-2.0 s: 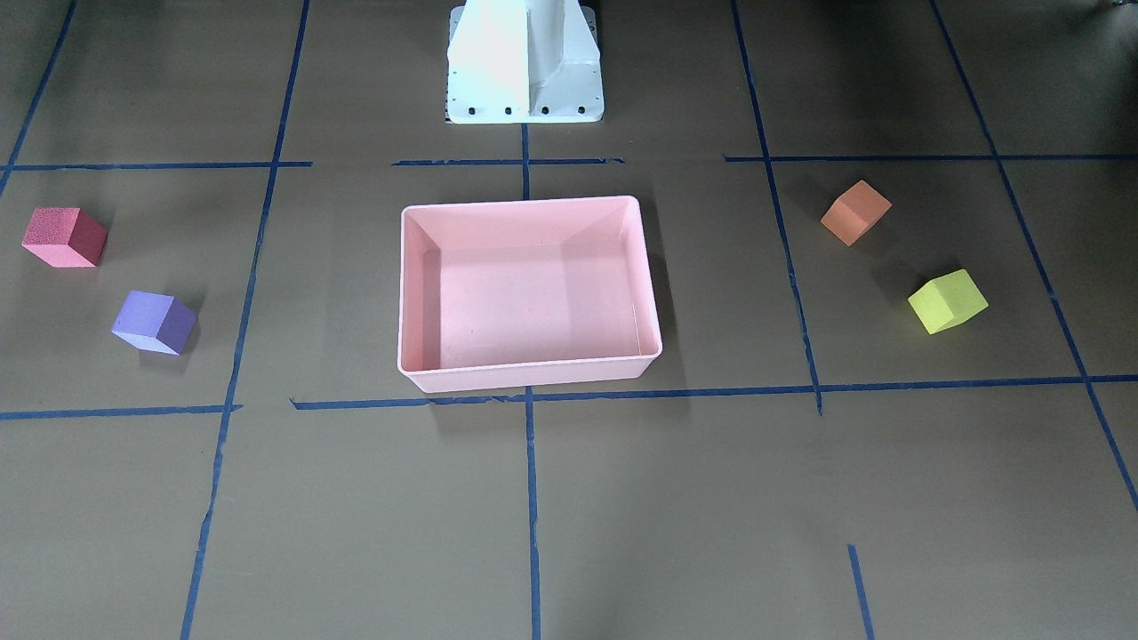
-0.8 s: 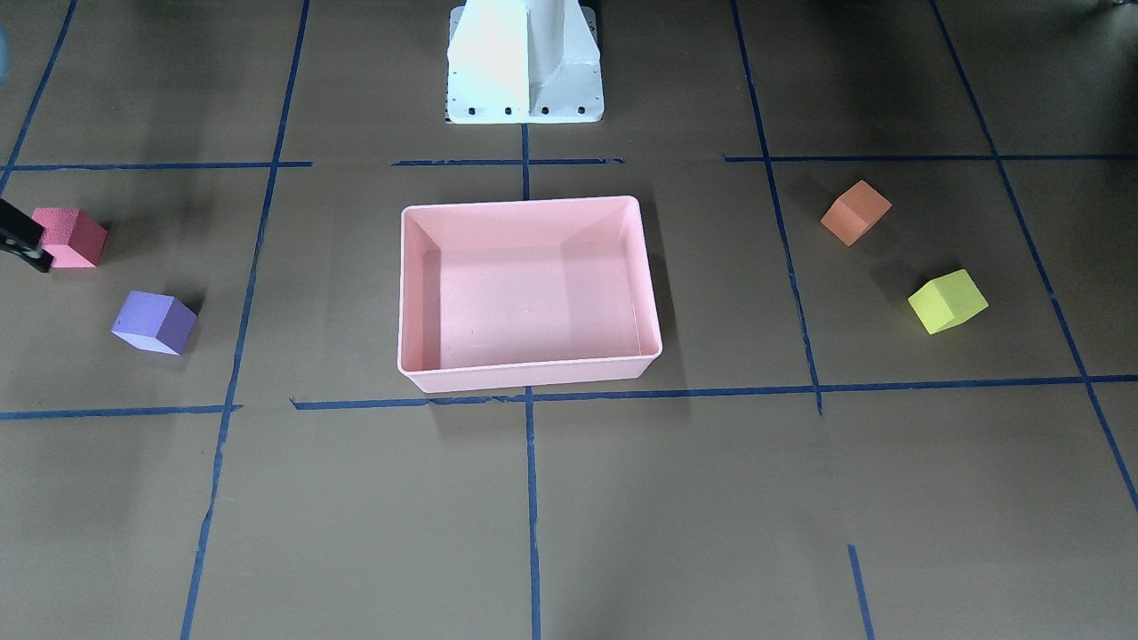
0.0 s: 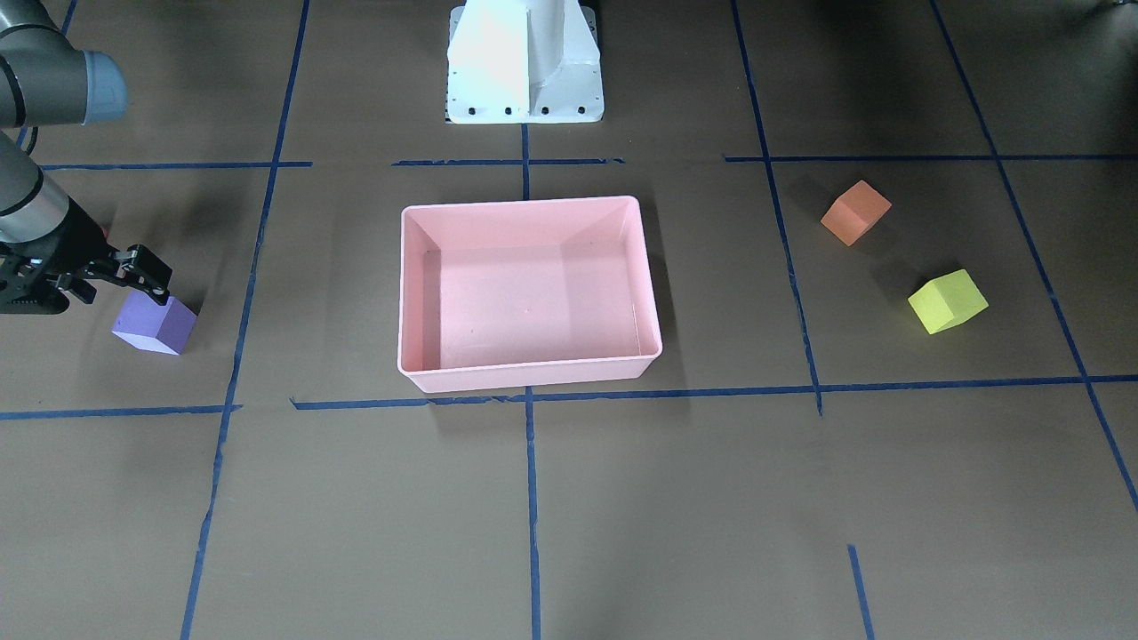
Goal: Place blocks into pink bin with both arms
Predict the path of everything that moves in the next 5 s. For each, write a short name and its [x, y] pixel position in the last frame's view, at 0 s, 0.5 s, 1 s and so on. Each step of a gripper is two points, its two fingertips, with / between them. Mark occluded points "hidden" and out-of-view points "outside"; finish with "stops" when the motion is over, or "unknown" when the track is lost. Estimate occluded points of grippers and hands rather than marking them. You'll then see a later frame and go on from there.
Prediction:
purple block: [155, 322] [153, 322] [183, 329] [228, 339] [308, 321] [449, 258] [467, 258] [485, 258] [496, 258] stops
robot's left gripper: outside outside outside outside outside outside outside outside/[1095, 235] [1064, 257]/[1004, 258] [1010, 273]/[955, 281] [974, 284]/[921, 292]
robot's right gripper: [164, 300]/[96, 299] [181, 306]/[115, 305] [193, 311]/[132, 311] [220, 321]/[177, 323] [342, 317]/[299, 321] [482, 245]/[438, 245] [526, 219]/[465, 218] [492, 245]/[422, 246] [339, 300]/[261, 310] [152, 320]/[65, 341] [117, 316]/[30, 339]

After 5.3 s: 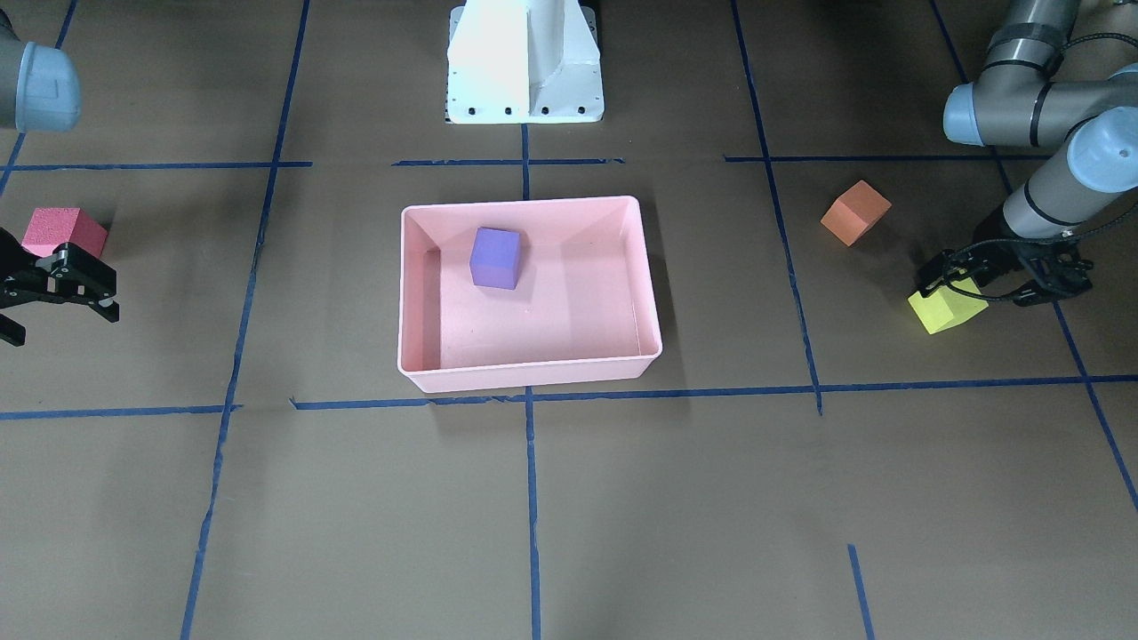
yellow block: [948, 300] [941, 307] [918, 315] [841, 317] [725, 300] [609, 282] [574, 277] stops
pinkish-red block: [64, 236] [64, 236] [64, 236] [64, 236] [64, 236] [64, 236] [64, 236] [62, 238] [58, 240] [63, 242] [177, 246]
robot's left gripper: [972, 286]/[919, 296] [953, 295]/[917, 301] [923, 312]/[890, 313] [828, 314]/[790, 310] [651, 266]/[612, 264] [630, 245]/[563, 243] [628, 242]/[560, 239] [629, 242]/[560, 239] [629, 242]/[561, 239] [630, 242]/[562, 239] [644, 238]/[576, 233]
robot's right gripper: [113, 315]/[26, 337] [109, 313]/[23, 334] [90, 299]/[4, 321] outside outside outside [47, 240]/outside [74, 239]/[6, 248] [83, 231]/[18, 240] [89, 239]/[44, 246] [151, 250]/[108, 261]

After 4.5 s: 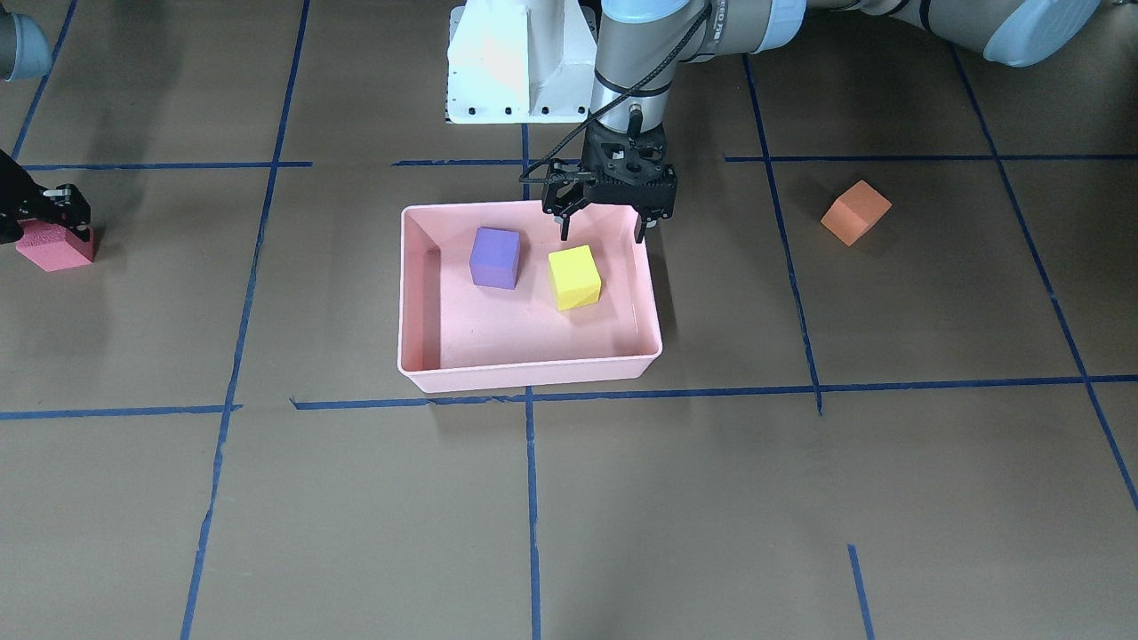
pinkish-red block: [55, 242] [169, 245] [283, 249] [395, 253] [417, 277] [438, 301] [452, 316] stops
robot's left gripper: [630, 242]/[562, 239] [640, 239]/[573, 234] [725, 241]/[656, 226] [855, 237]/[786, 217] [915, 228]/[848, 206] [922, 237]/[862, 210] [884, 221]/[835, 187] [870, 210]/[825, 174] [873, 211]/[828, 176] [875, 217]/[830, 182] [876, 222]/[831, 188]
robot's right gripper: [87, 238]/[41, 245] [145, 249]/[102, 260] [254, 250]/[208, 257] [423, 247]/[376, 246] [494, 254]/[431, 248] [494, 252]/[428, 247] [484, 247]/[417, 242] [477, 240]/[411, 236] [473, 240]/[406, 235] stops

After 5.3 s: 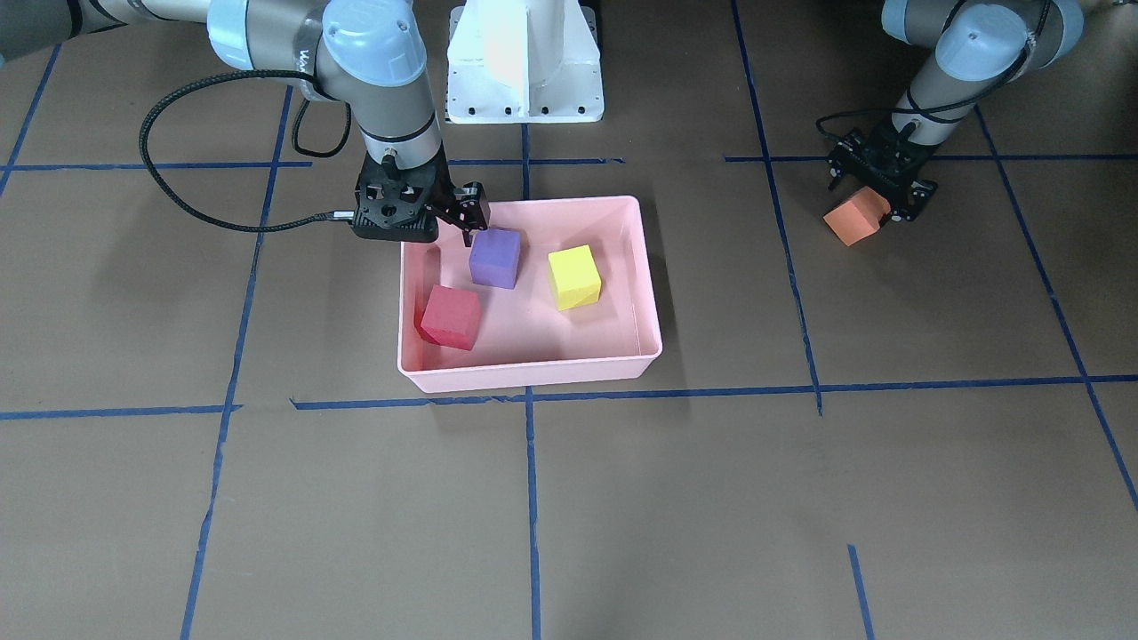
orange block: [857, 215] [851, 212] [845, 209] [785, 207] [684, 223] [560, 268] [552, 298] [545, 328] [541, 347] stops
robot's left gripper: [875, 226]/[830, 192] [868, 229]/[829, 199] [861, 222]/[832, 201] [814, 212]/[780, 194] [700, 215]/[659, 206] [588, 242]/[532, 236] [674, 257]/[601, 239] [917, 290]/[841, 261] outside/[1083, 241] outside outside
robot's right gripper: [467, 241]/[401, 236] [466, 241]/[400, 236] [466, 239]/[400, 234] [453, 230]/[385, 230] [360, 254]/[285, 263] [223, 272]/[141, 291] [91, 264]/[4, 289] outside outside outside outside

